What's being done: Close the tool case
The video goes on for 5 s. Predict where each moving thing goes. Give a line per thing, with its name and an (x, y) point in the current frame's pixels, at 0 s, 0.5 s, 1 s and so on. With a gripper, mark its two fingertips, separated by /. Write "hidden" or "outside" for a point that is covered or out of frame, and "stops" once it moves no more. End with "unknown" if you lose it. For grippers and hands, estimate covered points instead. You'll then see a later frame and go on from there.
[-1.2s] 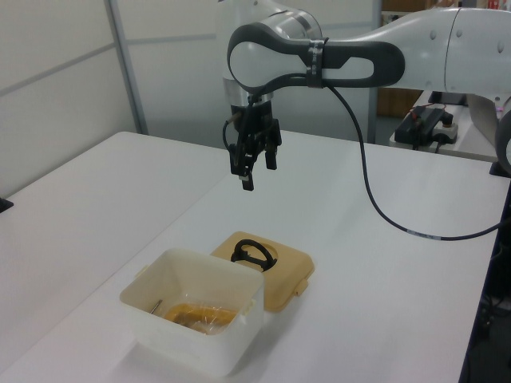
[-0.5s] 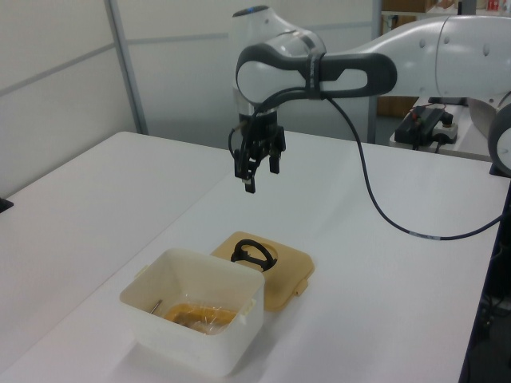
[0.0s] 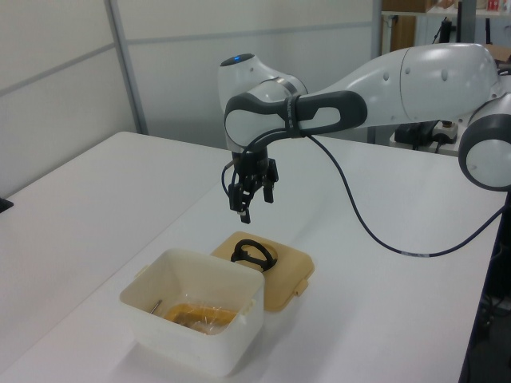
tan lid with black handle: (258, 270) (258, 270) (258, 270) (258, 269) (257, 259) (258, 230) (260, 215) (250, 222) (233, 240) (217, 257) (203, 270)
gripper: (269, 203)/(247, 222) (265, 218)/(244, 237) (263, 233)/(243, 253) (257, 245)/(249, 253) (251, 241)/(249, 243) (258, 206)/(255, 208) (261, 191)/(258, 193) (248, 196)/(245, 198) (233, 211)/(231, 214) (215, 229)/(212, 232) (203, 241)/(200, 244)

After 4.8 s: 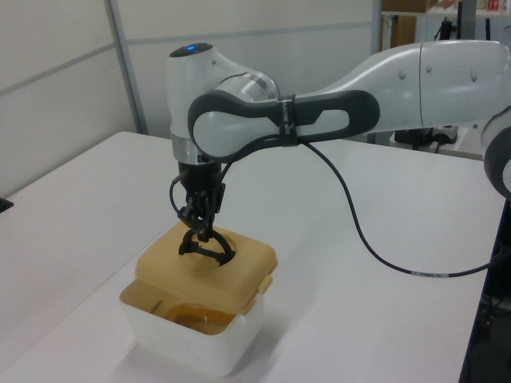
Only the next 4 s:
tan lid with black handle: (207, 266) (197, 277) (195, 286) stops
gripper: (208, 236)/(205, 239) (197, 247)/(194, 250) (191, 258)/(186, 262) (195, 255)/(175, 274) (204, 241)/(177, 266) (220, 216)/(193, 240) (239, 193)/(211, 215) (264, 171)/(236, 191) (289, 151)/(261, 168)

